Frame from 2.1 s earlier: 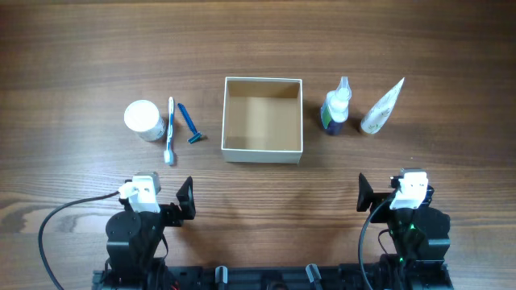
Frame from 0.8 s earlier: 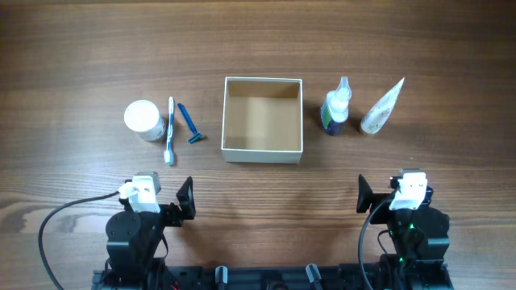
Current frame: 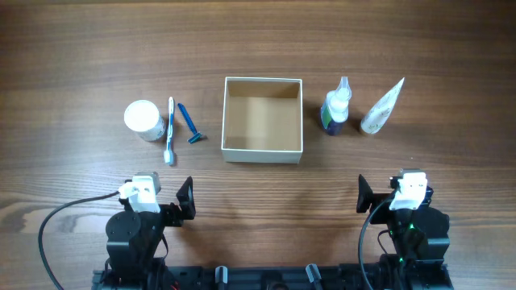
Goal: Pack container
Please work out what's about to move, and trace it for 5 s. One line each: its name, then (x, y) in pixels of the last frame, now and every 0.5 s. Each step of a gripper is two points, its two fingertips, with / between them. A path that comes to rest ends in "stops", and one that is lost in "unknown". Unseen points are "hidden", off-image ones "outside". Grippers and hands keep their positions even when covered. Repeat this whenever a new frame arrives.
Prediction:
robot's right gripper: (362, 178)/(404, 175) (363, 175)/(405, 173) (363, 155)/(397, 153) (376, 117)/(419, 113) (375, 59)/(420, 65) (360, 47)/(400, 51) (329, 76)/(371, 78) (324, 97)/(356, 100) (329, 98)/(351, 101) (332, 101)/(351, 104) (332, 105)/(353, 108)

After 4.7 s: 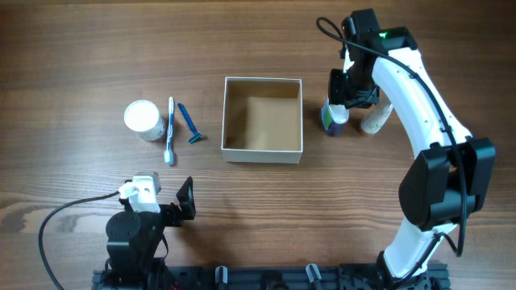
blue pump bottle: (336, 110) (337, 110) (336, 107) (329, 83) (296, 87) (286, 96) (289, 100) (294, 100) stops
robot's right gripper: (334, 103)/(350, 105) (333, 106)/(352, 108) (336, 106)/(350, 108) (343, 82)/(360, 83) (298, 80)/(316, 79) (274, 90)/(290, 90) (277, 78)/(304, 80) (285, 65)/(327, 66) (390, 73)/(429, 88) (385, 103)/(391, 105) (391, 104)/(393, 105)

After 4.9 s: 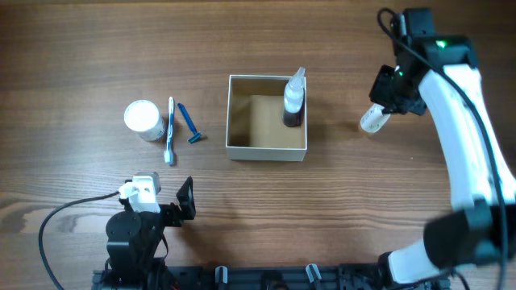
white squeeze tube: (381, 108) (351, 110) (321, 113) (293, 115) stops
robot's left gripper: (151, 179)/(190, 179) (151, 179)/(190, 179) (151, 179)/(190, 180) (151, 179)/(190, 179) (151, 179)/(190, 179) (146, 179)/(186, 178) (129, 158)/(171, 153) (115, 97)/(159, 85) (115, 118)/(153, 104) (118, 117)/(155, 102) (119, 116)/(155, 101)
robot's right gripper: (390, 104)/(391, 104) (365, 128)/(367, 128) (306, 114)/(308, 114) (283, 115)/(312, 114) (382, 78)/(428, 99) (423, 80)/(465, 111) stops

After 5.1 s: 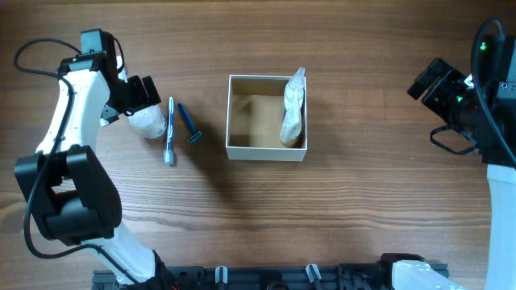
white round jar: (146, 118) (146, 119) (145, 119) (144, 116) (192, 89) (245, 88) (263, 98) stops
robot's left gripper: (120, 116)/(156, 101) (123, 119)/(159, 105) (125, 122)/(161, 109) (130, 126)/(160, 115) (157, 83)/(190, 79) (241, 86)/(272, 94) (250, 100)/(282, 107) (224, 89)/(263, 94) (141, 110)/(180, 100) (160, 128)/(180, 124) (169, 134)/(176, 132)

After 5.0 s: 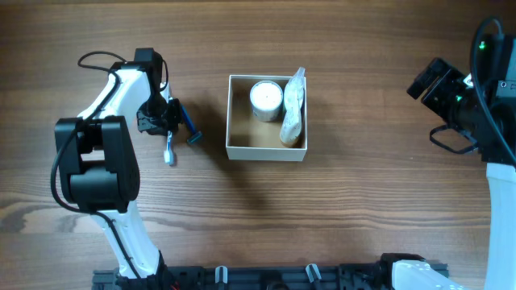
blue and white toothbrush: (170, 131) (167, 122) (214, 95) (234, 107) (246, 114) stops
blue razor: (189, 124) (189, 124) (189, 124) (189, 124) (189, 124) (189, 124) (190, 124) (188, 117) (204, 102) (237, 107) (240, 125)
robot's left gripper: (169, 134)/(176, 132) (168, 128)/(169, 128) (218, 94)/(219, 94) (245, 107)/(246, 107) (218, 104)/(239, 104) (177, 114)/(197, 110) (185, 122)/(201, 118) (187, 129)/(189, 128) (209, 78)/(210, 77) (238, 103)/(246, 104) (221, 104)/(249, 105)

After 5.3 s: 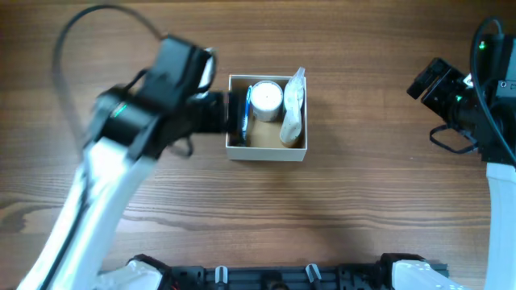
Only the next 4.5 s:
robot's left gripper: (190, 109)/(238, 111) (139, 121)/(196, 127) (132, 118)/(182, 115) (135, 163)/(177, 159) (133, 170)/(173, 165) stops
robot's right gripper: (420, 79)/(461, 110) (420, 79)/(461, 110) (420, 79)/(461, 110) (420, 79)/(461, 110) (420, 79)/(461, 110) (420, 79)/(461, 110) (420, 79)/(461, 110) (437, 69)/(484, 94) (398, 149)/(444, 158) (383, 155)/(424, 162)

